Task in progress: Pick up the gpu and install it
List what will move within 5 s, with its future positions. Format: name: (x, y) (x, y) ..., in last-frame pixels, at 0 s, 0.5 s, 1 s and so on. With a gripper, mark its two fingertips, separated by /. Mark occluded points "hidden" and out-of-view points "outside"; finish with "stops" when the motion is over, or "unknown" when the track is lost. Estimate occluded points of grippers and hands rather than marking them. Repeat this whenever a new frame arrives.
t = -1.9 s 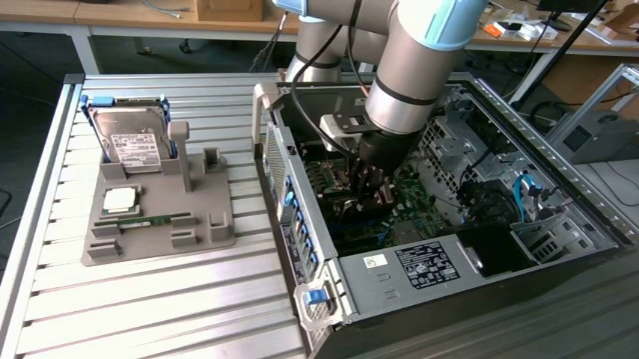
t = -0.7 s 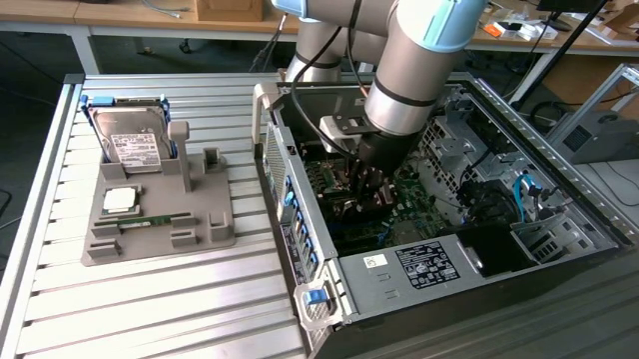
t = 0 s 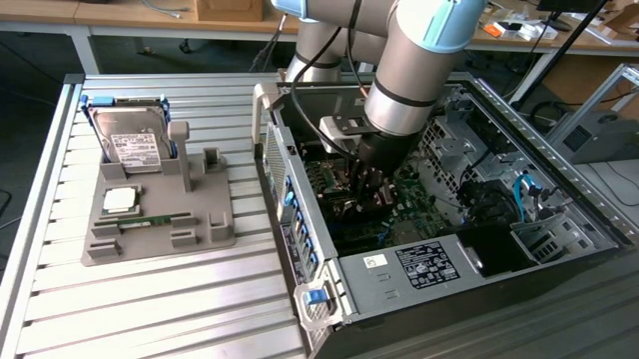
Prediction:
gripper: (349, 206)/(353, 215) (349, 205)/(354, 216) (348, 203)/(355, 218) (350, 196)/(358, 212) (353, 186)/(359, 198) (355, 185)/(357, 188) (362, 186)/(362, 186) (373, 185)/(373, 185) (385, 184)/(385, 184) stops

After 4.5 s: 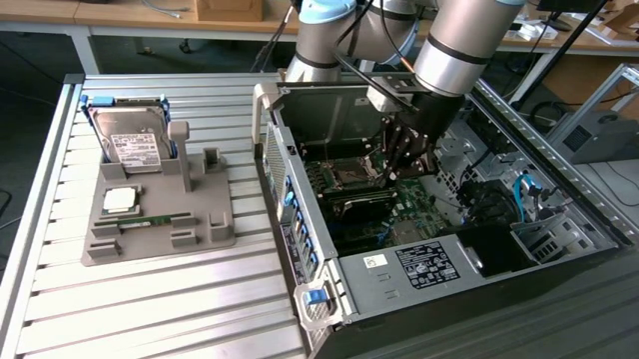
gripper: (385, 184)/(385, 184) (385, 184)/(385, 184) (384, 184)/(384, 184) (373, 185)/(373, 185) (363, 186)/(363, 186) (356, 189)/(356, 189) (349, 192)/(349, 192) (347, 195)/(347, 195) (341, 196)/(342, 196) stops

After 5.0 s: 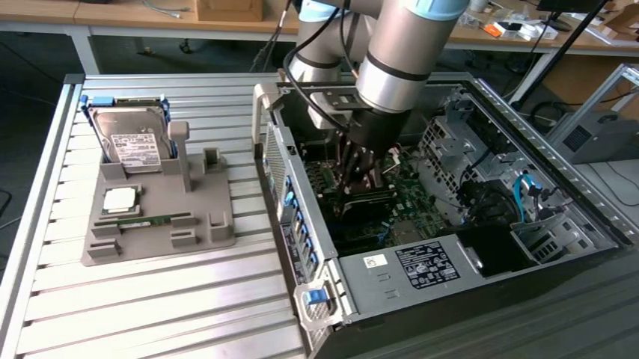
gripper: (340, 198)/(340, 198) (340, 200)/(340, 200) (340, 201)/(340, 202) (340, 201)/(340, 202) (338, 201)/(338, 201) (336, 201)/(336, 201) (337, 198)/(337, 198) (337, 195)/(338, 195) (336, 202)/(336, 202) (335, 207)/(335, 208) (333, 210)/(333, 211)

